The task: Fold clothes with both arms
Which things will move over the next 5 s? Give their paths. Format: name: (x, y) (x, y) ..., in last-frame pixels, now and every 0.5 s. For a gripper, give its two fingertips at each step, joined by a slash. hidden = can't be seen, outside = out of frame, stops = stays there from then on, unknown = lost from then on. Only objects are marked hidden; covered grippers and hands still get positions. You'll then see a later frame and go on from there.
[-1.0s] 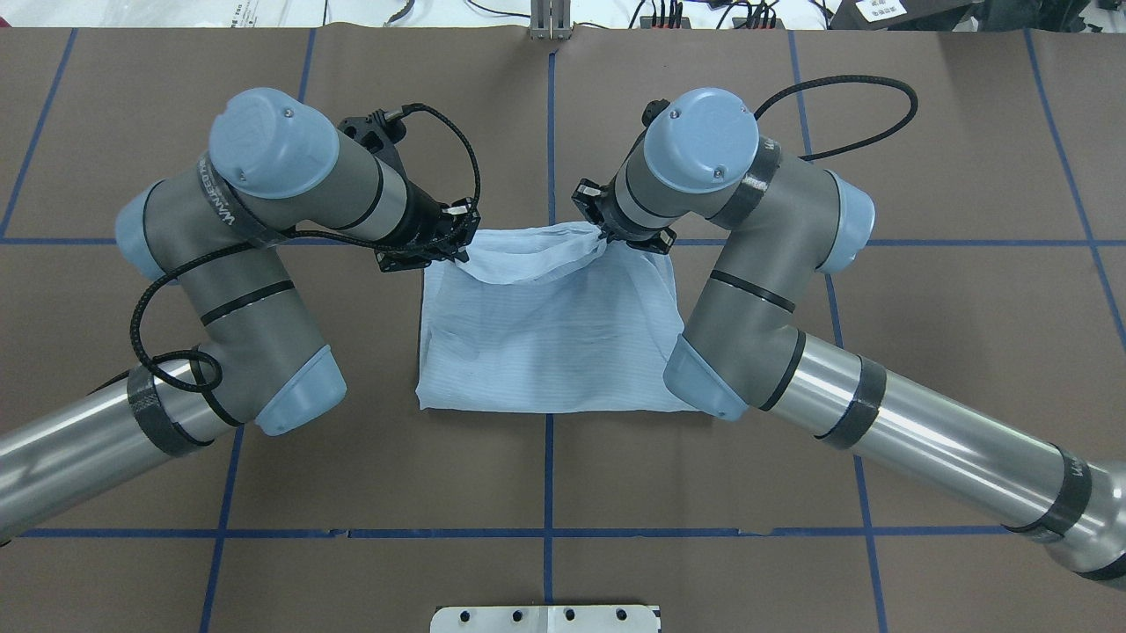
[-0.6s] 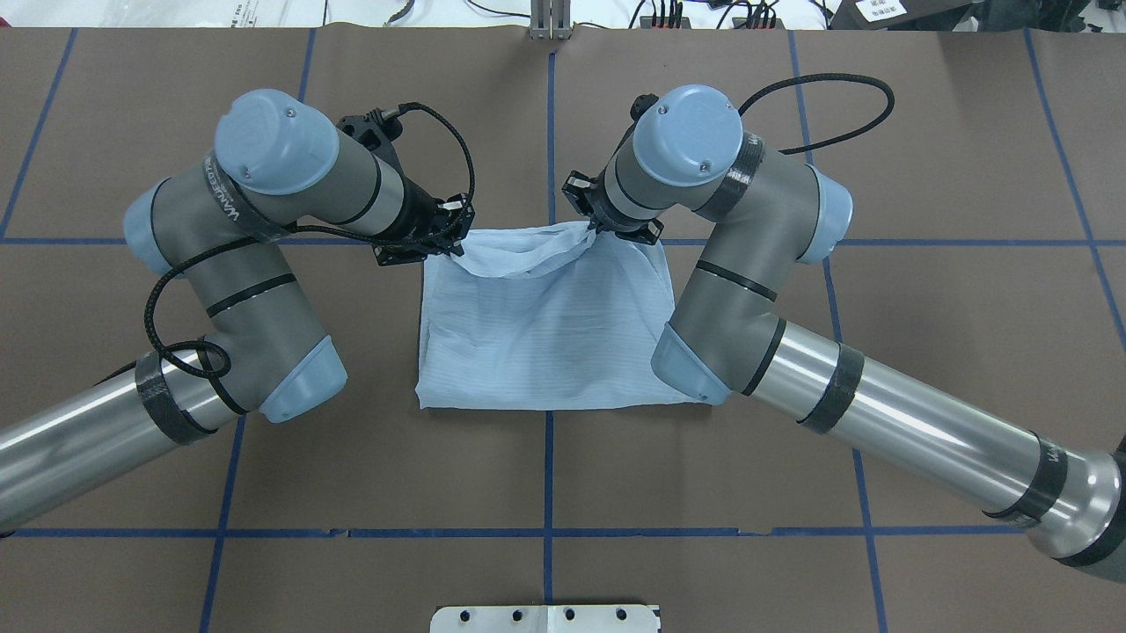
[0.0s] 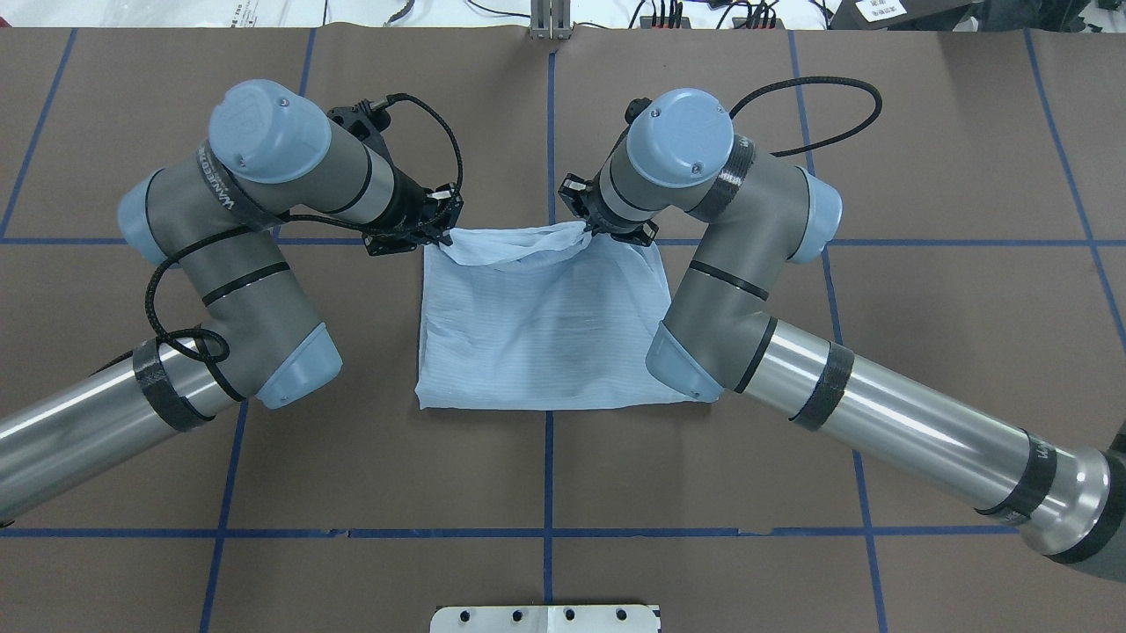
robot's left gripper: (446, 240)/(446, 239) (435, 236)/(459, 222) (383, 212)/(440, 178) (276, 193)/(339, 173) (60, 153)/(132, 153) outside outside outside outside outside outside
robot's right gripper: (589, 228)/(591, 229) (575, 221)/(599, 235) (580, 202)/(636, 232) (709, 158)/(771, 171) (869, 137)/(938, 132) (1079, 180)/outside outside outside outside outside outside

